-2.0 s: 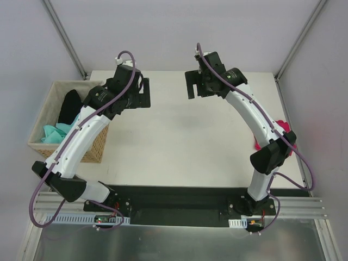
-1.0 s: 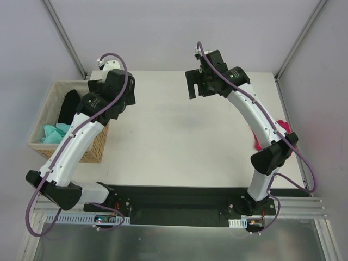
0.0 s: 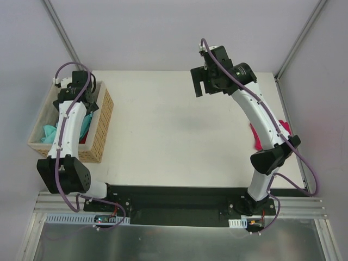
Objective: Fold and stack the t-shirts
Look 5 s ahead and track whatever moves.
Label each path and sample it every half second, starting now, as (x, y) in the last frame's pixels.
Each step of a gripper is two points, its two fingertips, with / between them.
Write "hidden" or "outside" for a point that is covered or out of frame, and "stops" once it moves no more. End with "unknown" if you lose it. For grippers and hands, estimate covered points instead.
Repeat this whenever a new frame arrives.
teal t-shirt: (69, 128) (69, 128) (69, 128) (69, 127) (80, 115) (98, 110) (122, 114) (148, 118) (175, 123) (182, 126) (180, 133)
robot's left gripper: (68, 122)/(86, 113) (68, 135)/(84, 125) (72, 135)/(84, 126) (86, 127)/(87, 126) (85, 97)/(86, 97) (104, 89)/(105, 89) (138, 96)/(139, 96) (164, 106)/(164, 106) (185, 104)/(185, 104) (185, 105)/(185, 105) (172, 104)/(191, 110)
robot's right gripper: (199, 92)/(220, 86) (195, 95)/(215, 89) (196, 98)/(216, 91) (195, 98)/(215, 91) (193, 97)/(213, 90) (190, 99)/(210, 92) (189, 101)/(209, 95) (213, 88)/(234, 82) (254, 77)/(276, 76) (255, 79)/(278, 78) (253, 79)/(276, 78)

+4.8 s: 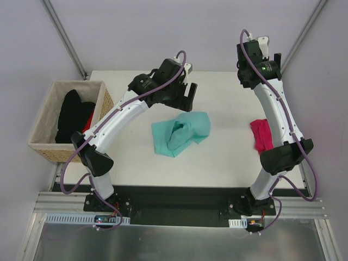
teal t-shirt: (180, 133) (180, 134) (180, 134) (180, 134) (180, 134) (180, 134) (180, 134) (185, 131) (189, 130) (192, 128) (192, 128)
robot's left gripper: (174, 103)/(191, 108) (168, 114)/(183, 119) (156, 111)/(169, 114) (149, 126)/(161, 128) (144, 119)/(158, 120) (143, 116)/(157, 116) (140, 117)/(154, 117) (138, 111)/(152, 111) (134, 112)/(149, 111) (134, 113)/(148, 112) (137, 115)/(151, 114)
robot's right gripper: (255, 79)/(277, 78) (244, 89)/(266, 88) (226, 102)/(231, 102) (205, 119)/(218, 117) (190, 138)/(203, 133) (181, 146)/(194, 141) (188, 148)/(189, 148) (199, 119)/(199, 119) (220, 108)/(220, 108) (218, 109)/(224, 107) (220, 103)/(228, 101)

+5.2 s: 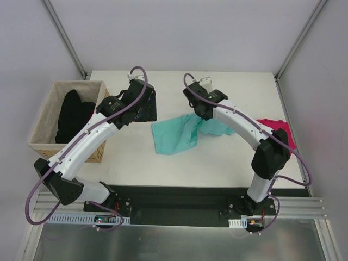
robot's left gripper: (138, 115)/(153, 115) (140, 115)/(154, 115) (140, 115)/(155, 115) (140, 117)/(154, 117) (139, 117)/(154, 117) (140, 114)/(154, 115) (140, 112)/(155, 113) (136, 115)/(151, 116) (140, 143)/(152, 144) (148, 150)/(158, 151) (153, 152)/(162, 152)
robot's right gripper: (211, 113)/(219, 111) (200, 129)/(208, 127) (197, 135)/(205, 133) (207, 130)/(214, 128) (214, 122)/(215, 122) (224, 99)/(224, 99) (238, 90)/(238, 90) (235, 82)/(235, 82) (235, 83)/(235, 83) (236, 84)/(236, 84) (238, 85)/(238, 85)

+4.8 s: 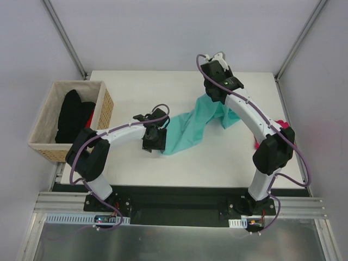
teal t-shirt: (196, 123) (197, 123) (198, 122) (195, 122) (193, 123) (191, 123) (187, 120) (183, 115) (185, 114) stops
robot's left gripper: (152, 151)/(162, 151) (158, 153)/(161, 154) (160, 148)/(161, 148) (141, 110)/(141, 110) (118, 107)/(118, 107) (126, 117)/(126, 117) (132, 120)/(132, 120) (132, 122)/(133, 122) (145, 132)/(145, 132) (165, 139)/(166, 139) (166, 143)/(171, 144)
robot's right gripper: (237, 85)/(237, 85) (240, 85)/(240, 85) (239, 86)/(239, 86) (240, 82)/(240, 82) (236, 80)/(236, 80) (227, 81)/(227, 80) (223, 72)/(223, 72) (211, 67)/(221, 64) (214, 78)/(225, 73) (226, 72)/(238, 68) (234, 69)/(248, 66)

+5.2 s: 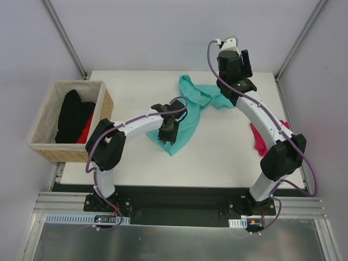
teal t-shirt: (186, 114) (186, 114) (186, 114) (187, 113) (187, 108) (181, 116) (175, 122) stops
robot's left gripper: (166, 143)/(171, 144) (168, 145)/(173, 146) (171, 149)/(172, 149) (171, 147)/(172, 147) (160, 117)/(161, 117) (141, 126)/(142, 126) (137, 129)/(137, 129) (137, 129)/(138, 129) (136, 128)/(136, 128) stops
robot's right gripper: (236, 68)/(249, 65) (235, 68)/(249, 65) (237, 68)/(251, 65) (239, 67)/(253, 65) (239, 67)/(253, 65) (230, 65)/(244, 63) (201, 83)/(211, 79) (193, 88)/(200, 85) (174, 94)/(182, 91) (181, 92)/(188, 91) (192, 91)/(198, 91)

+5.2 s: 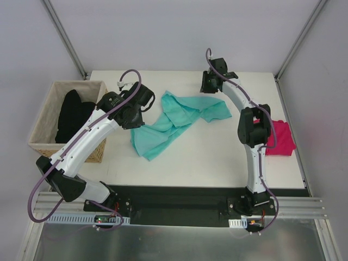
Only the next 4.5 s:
teal t-shirt: (175, 122) (175, 122) (174, 126) (172, 133) (174, 135) stops
robot's left gripper: (133, 125)/(133, 125) (132, 124)/(133, 124) (128, 125)/(129, 125) (123, 129)/(124, 129) stops
robot's right gripper: (200, 91)/(204, 92) (205, 102)/(205, 102) (206, 114)/(206, 114) (204, 130)/(204, 130) (204, 126)/(207, 127) (179, 109)/(189, 109) (171, 113)/(180, 112) (172, 112)/(180, 111) (167, 110)/(176, 108) (165, 113)/(173, 111)

